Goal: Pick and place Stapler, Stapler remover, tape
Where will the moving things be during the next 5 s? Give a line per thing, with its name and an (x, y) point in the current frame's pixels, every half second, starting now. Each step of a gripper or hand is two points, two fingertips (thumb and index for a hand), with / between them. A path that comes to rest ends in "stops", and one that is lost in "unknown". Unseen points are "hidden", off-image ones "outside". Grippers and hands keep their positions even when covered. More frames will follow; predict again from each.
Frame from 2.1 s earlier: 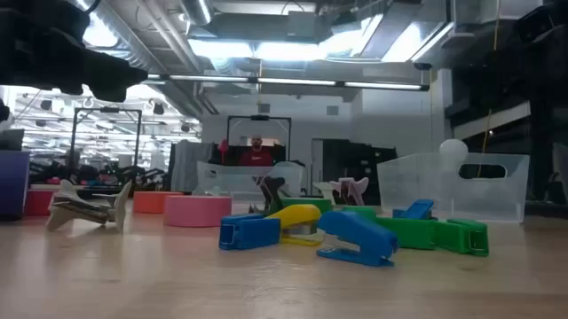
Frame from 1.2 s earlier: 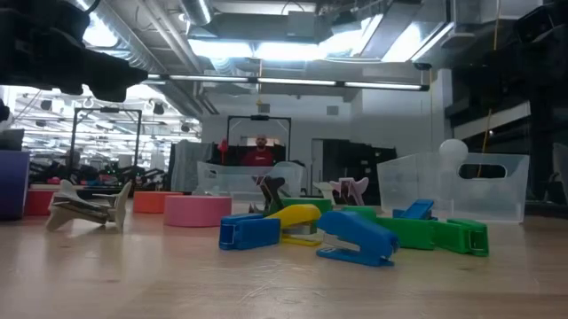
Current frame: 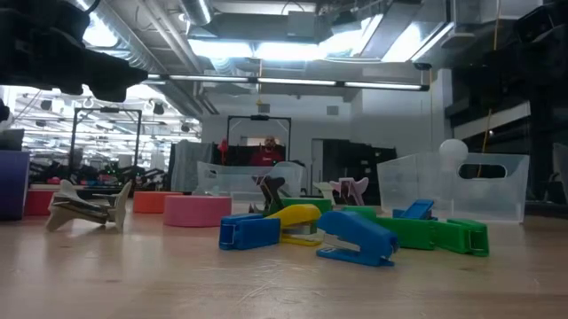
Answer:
pale grey staple remover: (202, 198) (202, 198) (202, 198) (202, 198) (202, 198) (202, 198) (202, 198) (202, 198) (204, 196) (229, 169) (269, 123)
robot's left gripper: (147, 78)/(128, 70) (149, 63)/(133, 47) (151, 62)/(139, 36) (161, 82)/(151, 64) (201, 105)/(199, 99) (207, 156)/(199, 157) (202, 191)/(191, 200) (198, 198)/(190, 203) (195, 200)/(194, 201) (251, 147)/(251, 147) (284, 103)/(284, 103)

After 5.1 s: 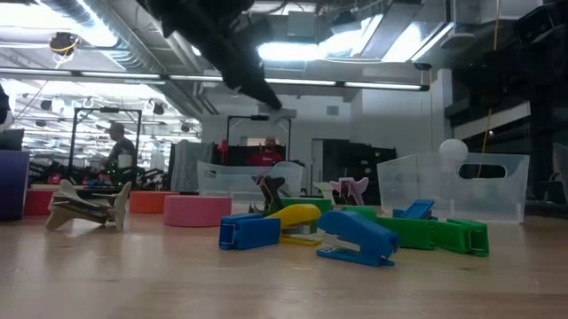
pale grey staple remover: (277, 114) (250, 156) (240, 178) (240, 186) (240, 193) stops
off-white staple remover: (252, 201) (252, 201) (252, 201) (252, 201) (252, 201) (252, 201) (252, 201) (252, 201) (253, 201) (261, 196) (272, 156)
robot's left gripper: (279, 110)/(279, 110) (244, 155)/(245, 155) (242, 166)/(243, 166) (247, 124)/(250, 123) (241, 87)/(241, 85) (259, 96)/(258, 94) (285, 160)/(278, 165) (296, 165)/(289, 174) (290, 191)/(283, 199) (287, 193)/(287, 194) (293, 138)/(293, 138)

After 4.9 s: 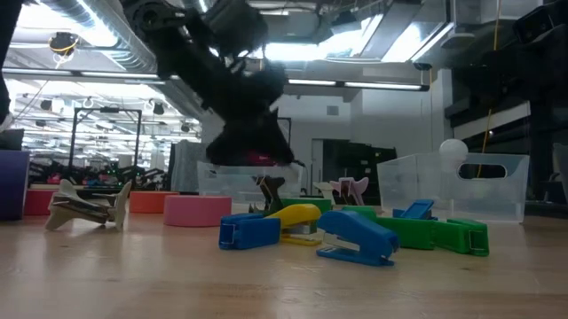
off-white staple remover: (271, 175) (273, 101) (257, 104) (239, 139) (235, 172) (233, 190) stops
robot's left gripper: (292, 156)/(292, 157) (283, 76)/(283, 76) (256, 93)/(256, 93) (247, 136)/(248, 136) (252, 165)/(252, 165) (268, 143)/(271, 146) (314, 98)/(315, 100) (321, 92)/(323, 90) (315, 136)/(321, 126) (309, 183)/(317, 173) (311, 188)/(319, 179)

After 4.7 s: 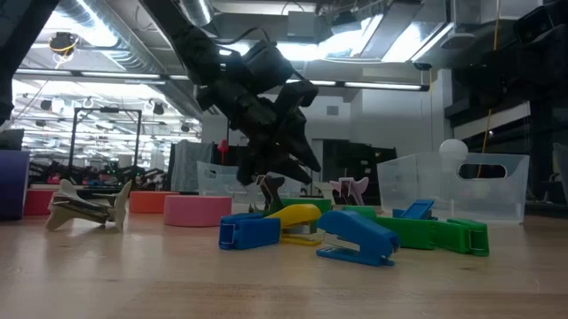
white staple remover: (326, 195) (326, 195) (327, 195) (331, 192) (323, 134) (316, 76) (297, 97) (276, 138) (266, 164) (264, 181) (264, 188)
robot's left gripper: (311, 182)/(319, 172) (312, 198)/(320, 189) (320, 192)/(324, 186) (326, 184)/(326, 184) (338, 124)/(338, 123) (316, 58)/(316, 58) (289, 89)/(289, 88) (268, 135)/(268, 135) (260, 163)/(260, 163) (257, 166)/(260, 166) (248, 111)/(250, 110)

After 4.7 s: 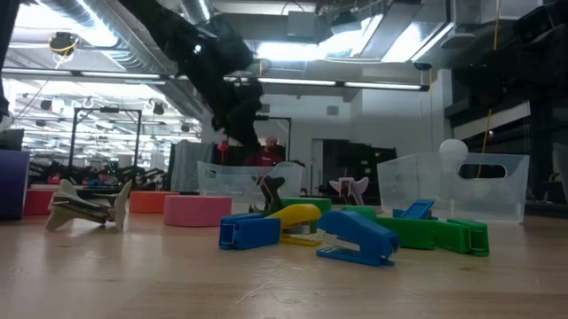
human hand: outside outside (496, 66)/(485, 66) (471, 78)/(459, 76) (409, 20)/(399, 17) outside outside outside outside outside outside
robot's left gripper: (256, 149)/(259, 149) (242, 99)/(244, 99) (232, 106)/(235, 106) (231, 106)/(233, 106) (247, 98)/(249, 98) (275, 81)/(276, 79) (271, 126)/(267, 125) (253, 184)/(242, 186) (263, 185)/(253, 188) (259, 183)/(246, 187) (265, 178)/(262, 179)

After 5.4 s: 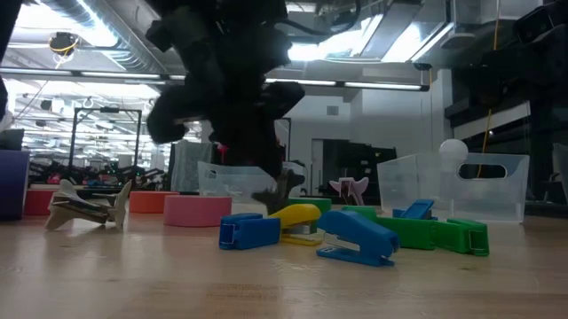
black staple remover: (279, 192) (305, 128) (305, 99) (282, 124) (265, 159) (265, 181) (265, 186) stops
robot's left gripper: (278, 174)/(278, 174) (308, 108)/(308, 108) (294, 82)/(294, 82) (272, 114)/(272, 114) (258, 151)/(258, 151) (258, 156)/(259, 158) (268, 138)/(269, 140) (278, 83)/(278, 83) (280, 38)/(279, 36) (200, 54)/(191, 46) (83, 80)/(57, 75)

